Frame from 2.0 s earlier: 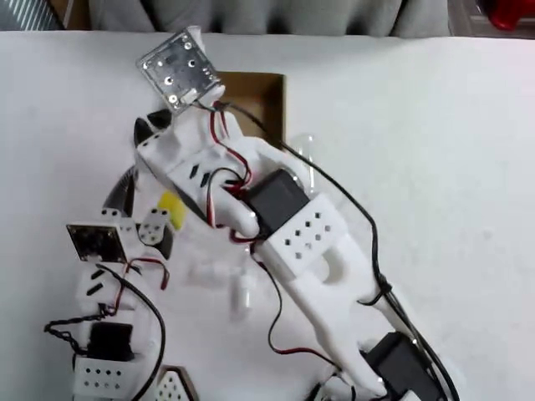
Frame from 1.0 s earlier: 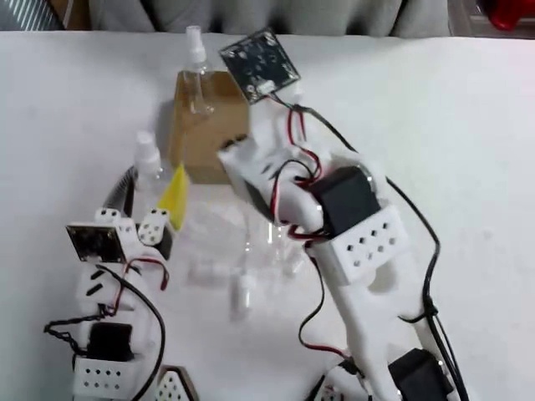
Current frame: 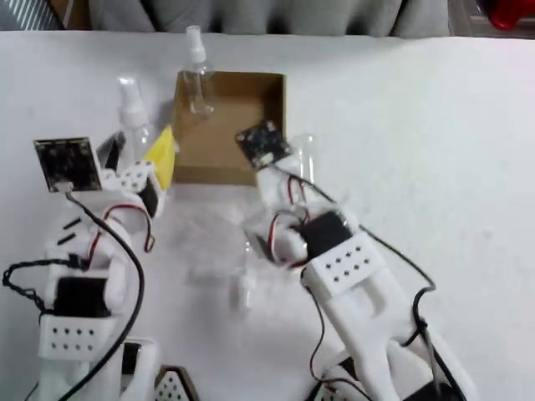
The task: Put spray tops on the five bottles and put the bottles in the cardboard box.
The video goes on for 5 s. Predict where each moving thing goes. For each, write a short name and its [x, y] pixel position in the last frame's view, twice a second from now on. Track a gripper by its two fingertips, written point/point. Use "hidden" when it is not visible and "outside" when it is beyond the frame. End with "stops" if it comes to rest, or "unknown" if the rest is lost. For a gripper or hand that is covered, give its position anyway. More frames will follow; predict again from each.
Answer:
clear bottle with white spray top: [139, 136] [177, 121] [178, 126] [182, 142] [190, 156] [185, 156] [189, 138] [194, 122] [193, 113] [191, 111] [192, 108]
left gripper: [121, 131]/[170, 125] [156, 109]/[201, 103] [158, 117]/[206, 110] [163, 138]/[211, 131] [171, 150]/[220, 145] [165, 144]/[215, 139] [172, 127]/[218, 122] [178, 111]/[221, 107] [176, 102]/[217, 98] stops
right gripper: [250, 227]/[257, 223] [217, 236]/[224, 233] [196, 236]/[203, 231] [193, 226]/[199, 221] [206, 219]/[212, 215] [216, 214]/[222, 211] [232, 205]/[238, 203] [240, 202]/[246, 200] stops

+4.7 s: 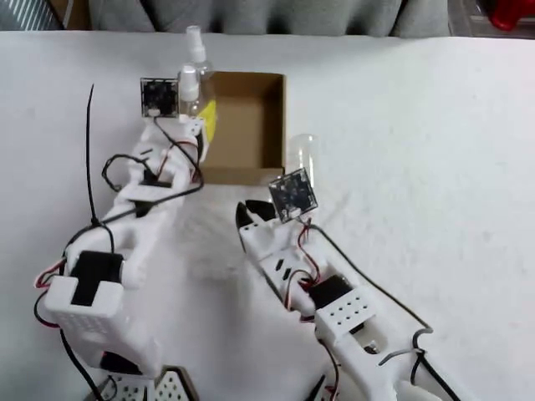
left gripper: [176, 103]/[215, 99] [176, 96]/[214, 93] [178, 96]/[216, 92] [179, 97]/[217, 94] [178, 94]/[216, 91] [181, 94]/[217, 91] [182, 96]/[219, 93] [182, 97]/[224, 96] [180, 101]/[225, 103] [174, 107]/[221, 108] [164, 131]/[214, 133]

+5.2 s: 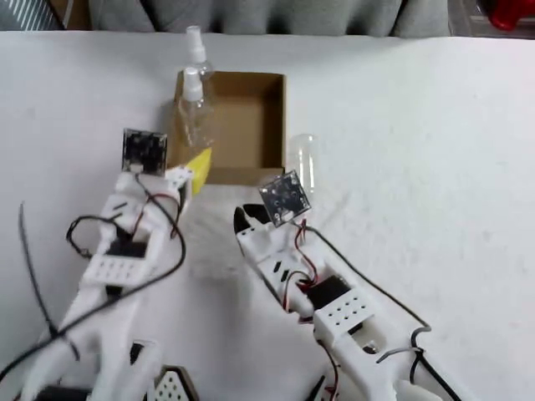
left gripper: [159, 145]/[211, 148] [142, 178]/[202, 180] [129, 209]/[185, 213] [127, 220]/[182, 226] [127, 221]/[168, 227] [127, 221]/[145, 227] [131, 220]/[146, 227] [155, 210]/[168, 219] [187, 217]/[193, 228] [205, 228]/[205, 250] [226, 225]/[223, 266]
right gripper: [237, 206]/[243, 205] [237, 206]/[243, 205] [242, 204]/[248, 202] [251, 193]/[258, 191] [300, 212]/[307, 211] [373, 255]/[381, 252] [393, 267]/[400, 266] [391, 271]/[399, 269] [390, 271]/[398, 269] [388, 271]/[395, 269] [385, 272]/[393, 270]

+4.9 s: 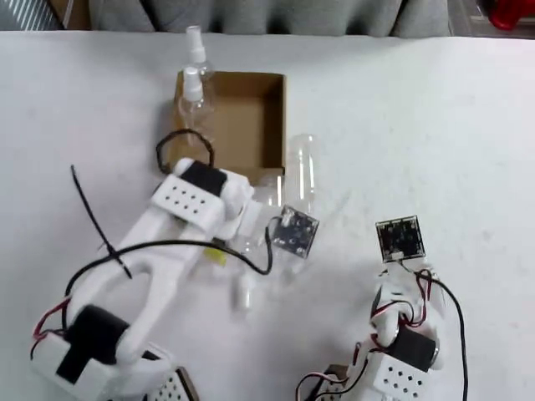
clear plastic bottle: [222, 236] [224, 238] [229, 240] [225, 249] [200, 297] [184, 330] [185, 328] [184, 328] [182, 328] stops
clear plastic bottle: [265, 222] [265, 222] [267, 222] [278, 225] [283, 227] stops
white spray top with tube: [222, 270] [222, 272] [224, 274] [224, 275] [232, 321] [254, 349] stops
white spray top with tube: [245, 280] [247, 281] [255, 282] [254, 283] [251, 295] [251, 304] stops
white spray top with tube: [301, 256] [301, 256] [301, 256] [300, 261] [300, 267] [299, 270] [299, 270] [300, 270] [301, 269] stops
left gripper: [224, 224]/[222, 264] [234, 229]/[228, 274] [235, 227]/[233, 261] [235, 217]/[235, 241] [234, 226]/[235, 246] [234, 231]/[236, 249] [228, 216]/[229, 232] [198, 225]/[201, 241] [129, 234]/[137, 245] [61, 244]/[74, 250] [42, 245]/[57, 248]
right gripper: [385, 272]/[393, 270] [385, 272]/[393, 270] [385, 272]/[393, 270] [385, 272]/[393, 270] [385, 272]/[393, 270] [385, 272]/[393, 270] [385, 272]/[393, 270] [384, 272]/[392, 269] [377, 268]/[385, 264] [370, 264]/[378, 260] [312, 244]/[320, 239]

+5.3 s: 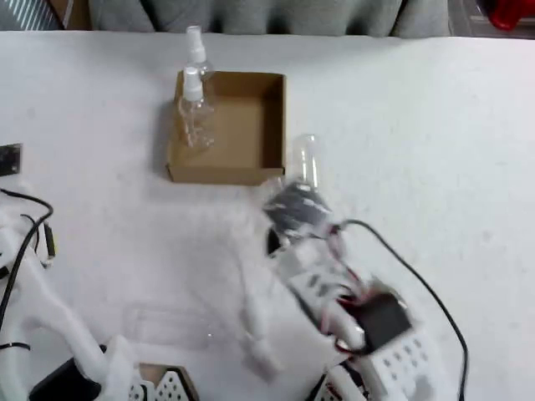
clear plastic bottle: [178, 327] [179, 328] [180, 328] [181, 327] [179, 326] [174, 311] [175, 303] stops
left gripper: [38, 244]/[53, 246] [33, 243]/[48, 243] [28, 242]/[42, 240] [28, 243]/[42, 241] [28, 244]/[43, 241] [28, 244]/[43, 241] [63, 239]/[93, 246] [123, 248]/[165, 267] [157, 266]/[203, 292] [165, 274]/[214, 302] [167, 277]/[217, 303]
right gripper: [270, 230]/[278, 225] [232, 301]/[237, 295] [195, 373]/[196, 364] [193, 361]/[195, 352] [196, 339]/[200, 330] [202, 305]/[207, 297] [235, 253]/[242, 248] [256, 230]/[263, 227] stops

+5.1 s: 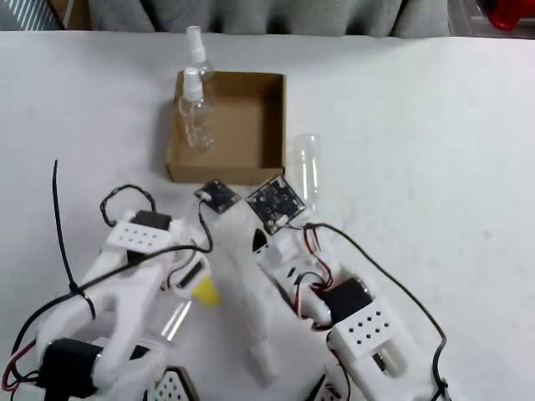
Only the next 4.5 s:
clear plastic bottle: [176, 304] [160, 296] [140, 262] [129, 252] [125, 248] [125, 247] [125, 245] [125, 242] [127, 241] [131, 241]
left gripper: [168, 277]/[218, 303] [169, 276]/[200, 291] [134, 247]/[166, 250] [121, 236]/[153, 236] [115, 231]/[147, 231] [115, 230]/[147, 230] [115, 228]/[147, 228] [115, 226]/[147, 225] [118, 225]/[150, 224] [123, 225]/[155, 226]
right gripper: [257, 229]/[264, 226] [257, 229]/[264, 226] [250, 254]/[257, 248] [248, 304]/[253, 296] [240, 323]/[247, 310] [235, 322]/[245, 304] [232, 321]/[245, 298] [224, 311]/[241, 286] [219, 297]/[238, 271] [222, 285]/[242, 261]

